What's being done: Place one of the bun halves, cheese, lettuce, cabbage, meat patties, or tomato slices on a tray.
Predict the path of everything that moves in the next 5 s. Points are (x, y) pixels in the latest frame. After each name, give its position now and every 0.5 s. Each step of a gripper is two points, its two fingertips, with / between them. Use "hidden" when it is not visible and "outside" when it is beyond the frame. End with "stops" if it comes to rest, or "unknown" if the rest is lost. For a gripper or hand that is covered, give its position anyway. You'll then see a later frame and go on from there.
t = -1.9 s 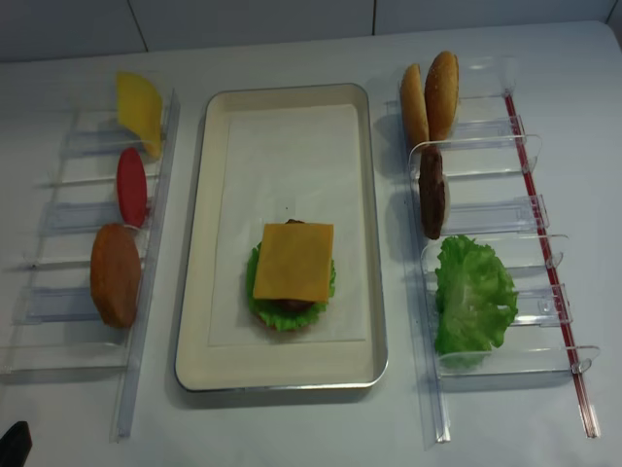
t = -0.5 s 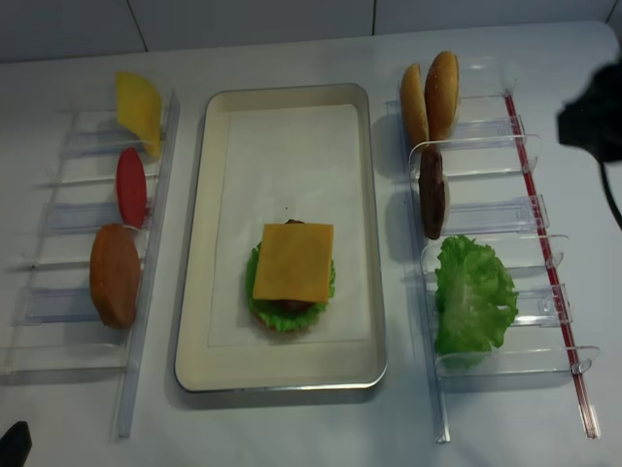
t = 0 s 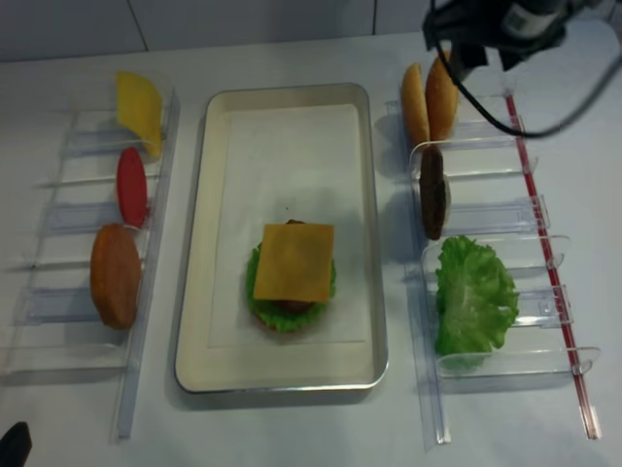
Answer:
sesame top bun: (414, 107) (414, 107) (414, 107) (414, 107) (415, 107) (416, 93) (389, 98) (355, 108) (332, 148) (312, 195) (296, 229)
right gripper: (458, 78)/(507, 68) (418, 63)/(464, 55) (407, 74)/(450, 67) (395, 84)/(435, 78) (399, 98)/(430, 93) (401, 84)/(429, 79) (375, 86)/(399, 81) (343, 94)/(361, 90) (324, 131)/(340, 132) (309, 176)/(323, 183) (295, 206)/(308, 218)

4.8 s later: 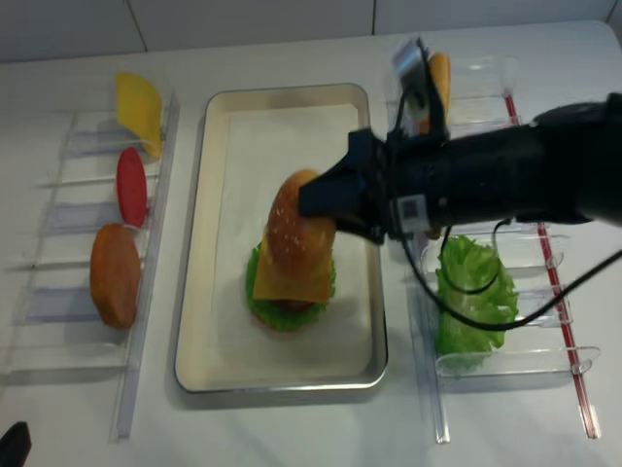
sesame top bun: (300, 224) (289, 237) (285, 244) (286, 247) (288, 250) (289, 251) (290, 255) (292, 260) stops
right gripper: (300, 202)/(313, 214) (287, 212)/(301, 224) (283, 217)/(296, 230) (284, 220)/(297, 233) (285, 223)/(298, 235) (287, 225)/(299, 237) (293, 226)/(308, 241) (304, 225)/(324, 244) (315, 211)/(337, 233) (332, 193)/(359, 207) (449, 197)/(494, 198)

